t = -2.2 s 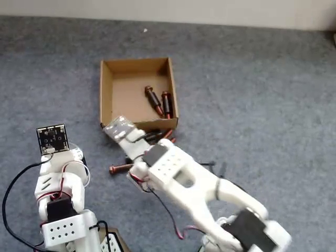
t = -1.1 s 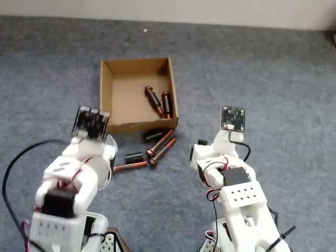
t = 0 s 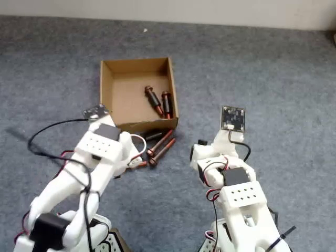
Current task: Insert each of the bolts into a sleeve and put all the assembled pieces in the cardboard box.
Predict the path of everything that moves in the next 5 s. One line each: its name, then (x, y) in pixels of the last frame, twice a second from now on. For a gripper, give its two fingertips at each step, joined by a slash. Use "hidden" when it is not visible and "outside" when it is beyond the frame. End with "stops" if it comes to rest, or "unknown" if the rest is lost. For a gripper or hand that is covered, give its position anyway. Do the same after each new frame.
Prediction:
copper bolt: (128, 167) (126, 162) (125, 160) (122, 161) (115, 160) (111, 147) (119, 139) (130, 134) (140, 129) (146, 132) (146, 134)
black sleeve: (202, 146) (202, 146) (202, 146) (202, 146) (202, 148) (203, 149) (201, 145) (185, 151) (162, 158) (159, 155) (159, 155)
left gripper: (115, 159)/(131, 151) (114, 165)/(127, 153) (111, 165)/(122, 153) (109, 163)/(118, 154) (105, 154)/(110, 150) (100, 138)/(106, 134) (108, 130)/(117, 126) (118, 127)/(129, 122) (126, 122)/(138, 117) (132, 123)/(145, 119) (133, 125)/(146, 121)
right gripper: (197, 148)/(207, 148) (197, 148)/(207, 148) (197, 148)/(207, 148) (197, 148)/(207, 148) (197, 149)/(208, 150) (197, 150)/(209, 151) (194, 145)/(206, 146) (178, 152)/(190, 151) (155, 161)/(167, 154) (151, 159)/(164, 150) (151, 158)/(164, 149)

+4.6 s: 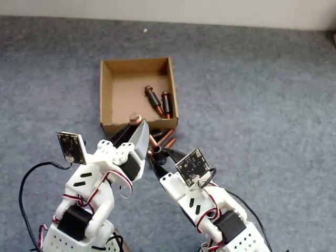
copper bolt: (146, 132) (146, 135) (146, 137) (148, 137) (151, 140) (157, 148) (161, 152) (171, 147) (179, 145) (168, 124) (153, 94)
black sleeve: (159, 155) (159, 155) (160, 155) (160, 155) (160, 157) (160, 157) (161, 156) (171, 152) (179, 150) (168, 127) (153, 96)
left gripper: (132, 123)/(145, 119) (133, 125)/(146, 121) (134, 127)/(147, 123) (135, 125)/(148, 122) (140, 128)/(152, 126) (145, 145)/(158, 146) (144, 155)/(164, 162) (120, 152)/(133, 155) (105, 157)/(109, 157) (104, 159)/(109, 160) (105, 155)/(110, 156)
right gripper: (151, 159)/(164, 149) (151, 158)/(164, 149) (151, 158)/(164, 150) (151, 158)/(164, 150) (152, 162)/(163, 150) (155, 163)/(166, 149) (156, 161)/(168, 148) (164, 153)/(178, 145) (172, 150)/(185, 145) (162, 128)/(174, 124) (147, 98)/(159, 94)

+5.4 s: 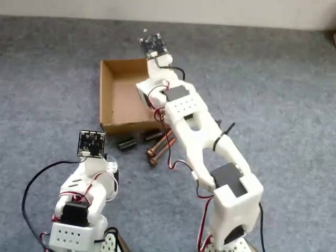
copper bolt: hidden (124, 105) (121, 106) (118, 106) stops
black sleeve: hidden (124, 102) (121, 103) (118, 103) stops
black sleeve: (127, 144) (127, 144) (127, 144) hidden hidden hidden hidden hidden hidden (226, 135) (227, 135)
left gripper: (105, 155)/(110, 156) (91, 149)/(96, 149) (80, 144)/(85, 144) (80, 144)/(85, 144) (80, 144)/(85, 144) (80, 144)/(85, 144) (85, 144)/(90, 143) (91, 142)/(96, 142) (109, 134)/(113, 134) (135, 122)/(139, 122) (153, 115)/(157, 115)
right gripper: (144, 98)/(160, 93) (142, 111)/(156, 103) (132, 141)/(140, 127) (125, 151)/(130, 135) (125, 150)/(129, 138) (122, 143)/(126, 133) (139, 126)/(148, 119) (178, 129)/(189, 127) (202, 136)/(213, 137) (214, 134)/(225, 138) (220, 133)/(231, 139)

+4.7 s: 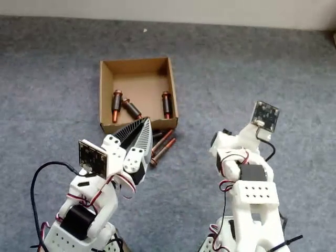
copper bolt: (162, 152) (162, 152) hidden (162, 153) (161, 155) (159, 155) (131, 154) (116, 154) stops
left gripper: (145, 118)/(149, 118) (156, 119)/(161, 119) (156, 140)/(169, 142) (157, 147)/(167, 149) (159, 144)/(166, 146) (156, 141)/(162, 141) (122, 146)/(127, 143) (99, 145)/(111, 136) (96, 142)/(121, 129) (98, 142)/(122, 138) (99, 138)/(113, 148)

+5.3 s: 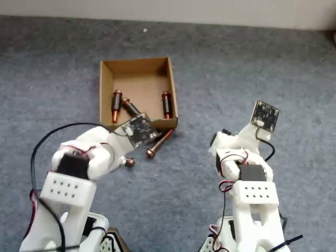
black sleeve: (225, 135) (225, 135) (225, 135) (225, 135) (223, 135) (216, 137) (209, 139) (190, 142) (169, 140) (161, 144) (159, 145)
copper bolt: (118, 155) (118, 155) (118, 155) (123, 151) (125, 143) (117, 126) (109, 108) (116, 123) (122, 119) (144, 128) (149, 131)
left gripper: (101, 137)/(108, 154) (118, 141)/(118, 159) (124, 149)/(120, 162) (125, 151)/(125, 157) (122, 145)/(128, 147) (111, 122)/(118, 121) (99, 99)/(109, 95) (106, 119)/(118, 114) (105, 113)/(120, 107) (129, 121)/(144, 117) (136, 122)/(150, 120)
right gripper: (217, 133)/(229, 139) (217, 133)/(229, 139) (217, 133)/(229, 139) (217, 133)/(229, 139) (216, 134)/(228, 139) (209, 136)/(221, 140) (202, 138)/(215, 141) (183, 142)/(196, 141) (161, 142)/(174, 136) (154, 147)/(166, 139) (152, 150)/(163, 139)

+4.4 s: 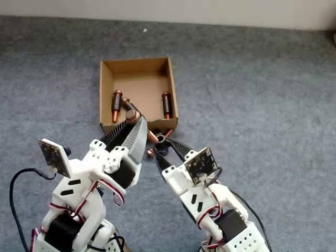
black sleeve: (162, 144) (160, 145) (158, 146) (162, 143) (181, 137) (180, 139) (167, 126) (150, 101) (145, 93) (149, 97) (153, 100)
copper bolt: (143, 128) (148, 130) (152, 133) (162, 138) (181, 132) (180, 134) (167, 122) (150, 99) (145, 93) (149, 97) (152, 101)
left gripper: (128, 120)/(143, 116) (135, 122)/(149, 119) (142, 124)/(155, 123) (143, 130)/(169, 140) (111, 131)/(138, 132) (96, 142)/(102, 142) (96, 144)/(100, 144) stops
right gripper: (154, 147)/(166, 139) (153, 149)/(164, 139) (151, 152)/(161, 139) (157, 147)/(171, 135) (174, 133)/(187, 130) (173, 137)/(187, 133) (160, 125)/(173, 121) (143, 102)/(156, 98) (139, 102)/(152, 100) (143, 118)/(156, 119) (147, 133)/(160, 139)

